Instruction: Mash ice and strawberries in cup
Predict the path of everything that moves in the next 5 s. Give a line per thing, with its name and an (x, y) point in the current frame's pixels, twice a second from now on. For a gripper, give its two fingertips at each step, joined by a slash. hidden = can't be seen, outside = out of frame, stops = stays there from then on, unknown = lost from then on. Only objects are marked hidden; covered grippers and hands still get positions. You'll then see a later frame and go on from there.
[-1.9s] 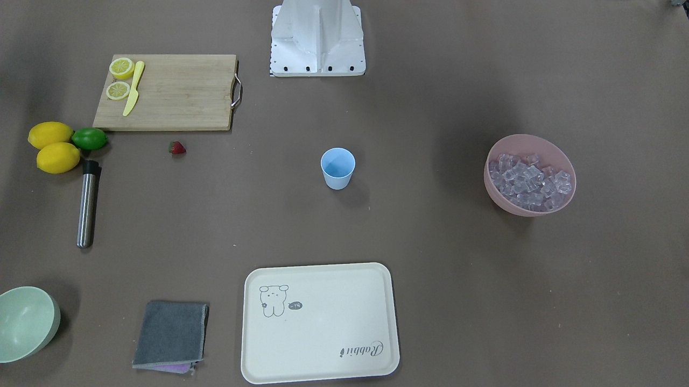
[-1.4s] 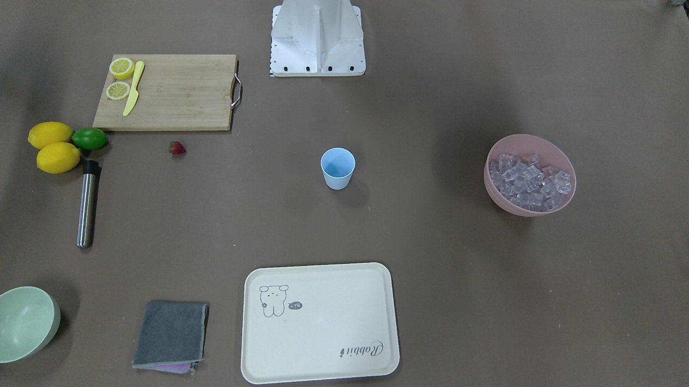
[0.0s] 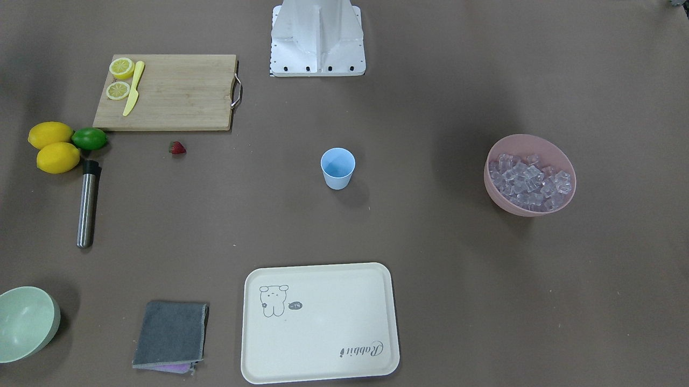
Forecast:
robot's left gripper: outside outside outside (660, 150)/(614, 139) (603, 157)/(562, 143) (574, 164)/(537, 149) (555, 168)/(522, 153) (550, 174)/(518, 160) (544, 176)/(514, 162) (543, 178)/(516, 165) (535, 175)/(522, 168)

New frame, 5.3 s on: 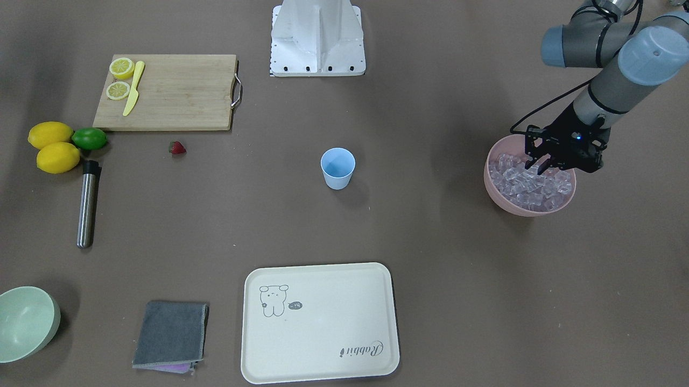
clear ice cube: (532, 171) (489, 169) (446, 167) (409, 170) (372, 173) (338, 176) stops
robot's left gripper: (537, 172)/(528, 167) (527, 170)/(517, 165) (448, 165)/(438, 161) (370, 156)/(360, 153) (354, 157)/(343, 154) (367, 160)/(333, 151) (448, 167)/(410, 156) (532, 150)/(496, 144) (551, 153)/(516, 149) (543, 161)/(511, 156) (534, 162)/(504, 157)

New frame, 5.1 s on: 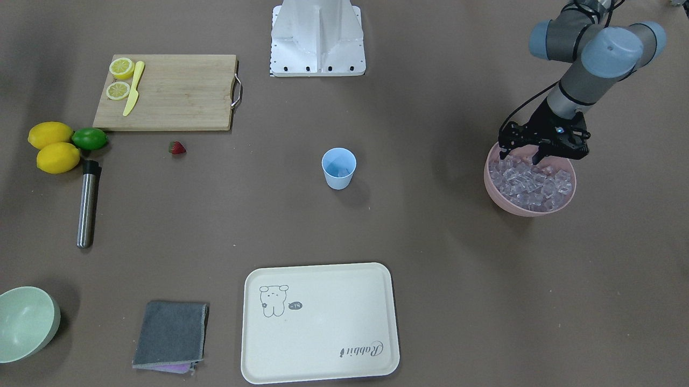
clear ice cube: (512, 172) (512, 172) (512, 171) (512, 169) (509, 168) (497, 169) (485, 171) (466, 171) (412, 165) (358, 160) (342, 162)
robot's left gripper: (533, 162)/(503, 157) (531, 165)/(498, 159) (525, 167)/(499, 162) (515, 166)/(506, 164) (516, 165)/(506, 164) (515, 163)/(506, 162) (519, 163)/(510, 161) (464, 168)/(454, 166) (379, 156)/(368, 155) (351, 155)/(341, 154) (353, 155)/(335, 152)

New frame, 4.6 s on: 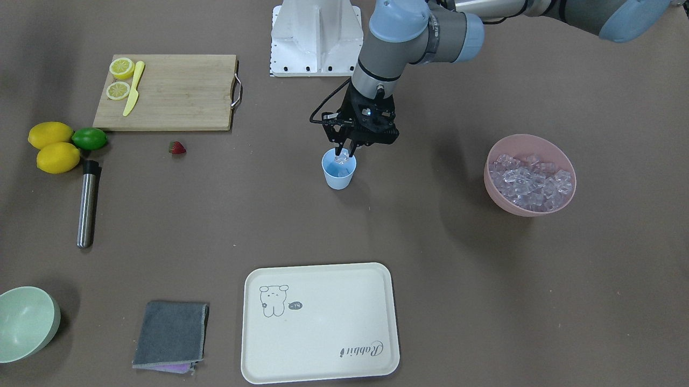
clear ice cube: (342, 158) (341, 164) (340, 170) stops
robot's left gripper: (350, 155)/(340, 154) (361, 156)/(333, 152) (433, 167)/(395, 160) (525, 178)/(485, 167) (564, 177)/(524, 165) (552, 174)/(514, 164) (545, 172)/(509, 162) (540, 173)/(509, 165) (522, 171)/(520, 170) (525, 170)/(525, 170) (525, 175)/(517, 172)
robot's right gripper: outside outside outside outside (5, 88)/outside (10, 85)/outside (11, 84)/outside (11, 81)/outside (9, 71)/outside (9, 60)/outside (10, 58)/outside

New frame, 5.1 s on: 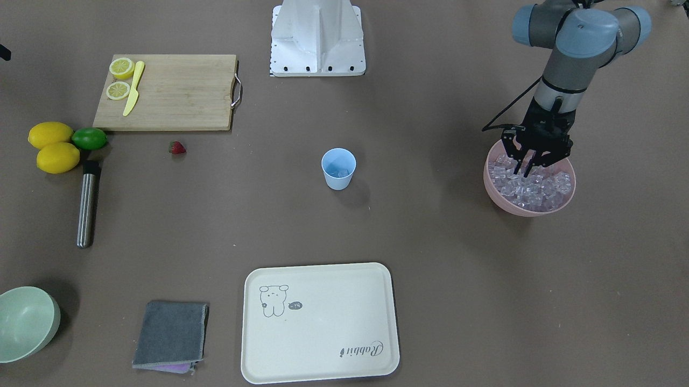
robot's left gripper: (525, 175)/(516, 173) (524, 181)/(512, 178) (533, 184)/(510, 178) (531, 177)/(508, 171) (518, 167)/(496, 162) (519, 169)/(495, 163) (517, 170)/(497, 165) (510, 164)/(500, 162) (520, 154)/(520, 154) (531, 159)/(528, 158) (564, 165)/(539, 161)

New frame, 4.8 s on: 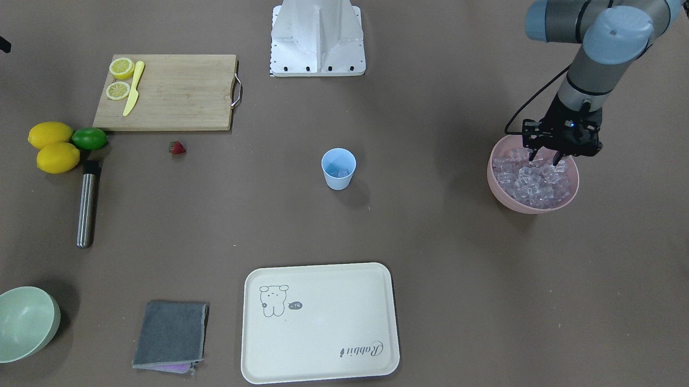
clear ice cube: (559, 167) (558, 167) (557, 167) (556, 168) (556, 169) (555, 170) (554, 171) (512, 167) (469, 164) (426, 160) (360, 164)
robot's left gripper: (549, 163)/(536, 160) (571, 169)/(544, 165) (573, 168)/(548, 165) (574, 170)/(548, 168) (571, 169)/(545, 168) (571, 171)/(546, 170) (564, 171)/(547, 171) (557, 168)/(545, 168) (534, 166)/(522, 166) (438, 161)/(426, 161) (366, 164)/(354, 165)
robot's right gripper: (10, 50)/outside (10, 50)/outside (10, 50)/outside (10, 48)/outside (10, 46)/outside (11, 44)/outside (12, 41)/outside (13, 39)/outside (12, 39)/outside (13, 41)/outside (49, 55)/(10, 72)

